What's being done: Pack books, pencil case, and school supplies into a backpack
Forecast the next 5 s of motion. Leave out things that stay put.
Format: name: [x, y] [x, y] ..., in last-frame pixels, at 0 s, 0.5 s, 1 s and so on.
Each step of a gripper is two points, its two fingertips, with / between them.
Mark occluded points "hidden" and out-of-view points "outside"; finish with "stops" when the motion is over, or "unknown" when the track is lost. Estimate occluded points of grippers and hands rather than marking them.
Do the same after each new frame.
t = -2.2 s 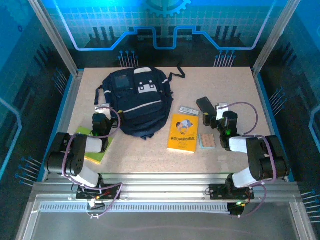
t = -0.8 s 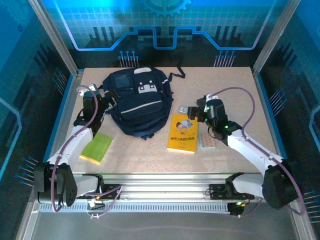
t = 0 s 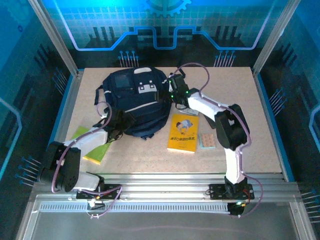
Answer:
navy blue backpack: [138, 101] [138, 101] [147, 99] [150, 95] [150, 94] [152, 93] [154, 93] [156, 92] [157, 91] [159, 91] [160, 90]
left gripper: [134, 117]/[131, 125] [138, 118]/[134, 126] [129, 104]/[126, 111] [130, 99]/[127, 106] [147, 115]/[143, 122] [153, 111]/[151, 119] [154, 108]/[152, 117] [153, 106]/[152, 115] [158, 108]/[157, 116] [164, 110]/[163, 117] [170, 111]/[169, 116]
right gripper: [155, 94]/[157, 100] [162, 91]/[162, 97] [167, 102]/[169, 107] [168, 102]/[169, 109] [175, 101]/[177, 106] [177, 98]/[179, 103] [173, 101]/[178, 108] [168, 106]/[176, 114] [169, 104]/[176, 112] [171, 100]/[176, 107] [173, 97]/[177, 103]

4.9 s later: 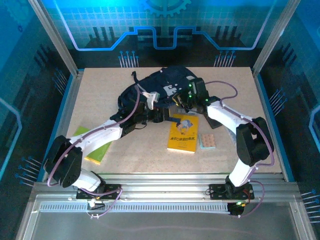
navy blue backpack: [159, 90] [162, 88] [164, 87] [165, 86] [165, 86] [165, 86] [165, 86] [166, 85] [167, 85] [168, 85] [170, 85]
left gripper: [170, 112]/[168, 118] [173, 108]/[171, 112] [176, 103]/[174, 107] [176, 100]/[175, 105] [174, 99]/[174, 103] [174, 98]/[174, 103] [175, 99]/[175, 103] [176, 99]/[176, 102] [177, 99]/[177, 102] [178, 99]/[177, 102] [166, 100]/[165, 103]
right gripper: [173, 97]/[177, 104] [175, 96]/[178, 102] [176, 94]/[180, 100] [177, 93]/[180, 99] [178, 92]/[181, 98] [178, 92]/[181, 98] [178, 93]/[181, 98] [179, 93]/[182, 98] [180, 93]/[183, 98] [181, 93]/[184, 98] [183, 94]/[186, 98]

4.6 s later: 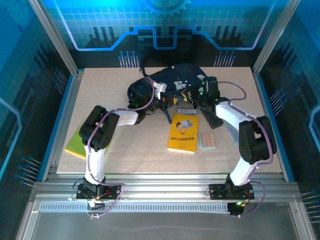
navy blue backpack: [168, 85] [170, 85] [170, 85] [168, 86] [168, 86] [168, 86] [165, 88] [161, 90] [158, 93] [158, 93] [160, 91]
left gripper: [178, 99]/[177, 101] [163, 101]/[162, 104] [162, 104]/[162, 107] [172, 108]/[171, 112] [176, 103]/[175, 107] [174, 104]/[173, 108] [171, 106]/[170, 112] [168, 108]/[166, 117] [165, 111]/[162, 122] [163, 111]/[161, 118] [167, 109]/[166, 114]
right gripper: [181, 92]/[184, 97] [183, 94]/[186, 99] [183, 95]/[186, 99] [181, 95]/[184, 99] [180, 92]/[183, 97] [181, 94]/[184, 98] [178, 97]/[182, 101] [175, 100]/[179, 104] [172, 103]/[176, 106] [172, 101]/[175, 104] [174, 100]/[177, 104]

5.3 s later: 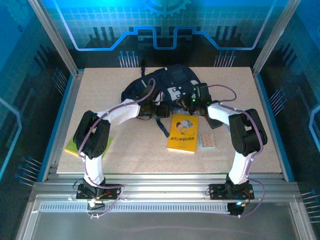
navy blue backpack: [162, 89] [163, 89] [166, 88] [167, 88] [170, 88] [167, 88] [167, 95] [169, 97] [167, 97] [158, 95] [155, 96]
left gripper: [170, 107]/[170, 112] [174, 106]/[173, 110] [173, 104]/[171, 107] [168, 107]/[167, 112] [152, 108]/[151, 112] [158, 109]/[157, 114] [182, 110]/[180, 117] [181, 115]/[177, 125] [156, 118]/[155, 127] [145, 116]/[145, 124] [162, 118]/[161, 126]
right gripper: [177, 101]/[179, 105] [177, 96]/[180, 100] [179, 91]/[182, 95] [182, 93]/[184, 97] [184, 91]/[187, 95] [181, 87]/[186, 91] [185, 97]/[195, 108] [180, 106]/[187, 115] [180, 106]/[184, 111] [178, 99]/[181, 102] [181, 101]/[191, 109]

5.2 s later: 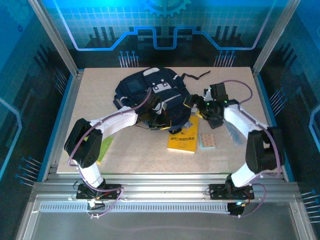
navy blue backpack: [154, 97] [152, 97] [151, 98] [150, 97] [149, 95] [148, 94] [146, 94] stops
left gripper: [170, 119]/[170, 127] [172, 120]/[171, 128] [153, 119]/[153, 127] [143, 116]/[142, 123] [137, 113]/[135, 120] [130, 109]/[128, 116] [122, 105]/[120, 112] [122, 95]/[120, 101] [153, 113]/[152, 119] [171, 131]/[169, 137] [173, 134]/[171, 141]
right gripper: [183, 104]/[196, 113] [175, 115]/[182, 123] [174, 116]/[178, 120] [173, 113]/[176, 117] [172, 110]/[174, 114] [170, 108]/[172, 112] [168, 107]/[170, 111] [164, 104]/[167, 109] [183, 117]/[185, 123] [191, 131]/[193, 137] [189, 133]/[192, 139]

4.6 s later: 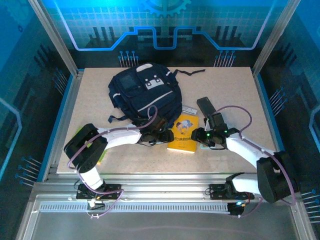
yellow book: [183, 133] [182, 132] [181, 132] [181, 131] [186, 130] [185, 122] [183, 124] [184, 127] [183, 111] [182, 100] [180, 99]
small pink and blue notepad: [207, 141] [208, 141] [209, 141] [210, 142] [210, 142] [214, 144] stops
clear plastic ruler pouch: [231, 129] [231, 129] [231, 128] [231, 128] [231, 127] [235, 124] stops
left gripper: [173, 134]/[171, 140] [173, 134]/[171, 141] [173, 134]/[170, 141] [173, 134]/[169, 142] [181, 131]/[174, 140] [180, 114]/[173, 127] [179, 111]/[173, 122] [177, 116]/[174, 122] [176, 105]/[174, 110] [175, 98]/[174, 102] [173, 99]/[172, 104]
right gripper: [191, 134]/[194, 140] [189, 133]/[192, 139] [187, 132]/[190, 138] [183, 131]/[188, 138] [192, 130]/[194, 135] [193, 120]/[195, 125] [192, 124]/[194, 129] [191, 127]/[196, 135] [187, 120]/[196, 131] [182, 111]/[189, 124] [183, 109]/[186, 118]

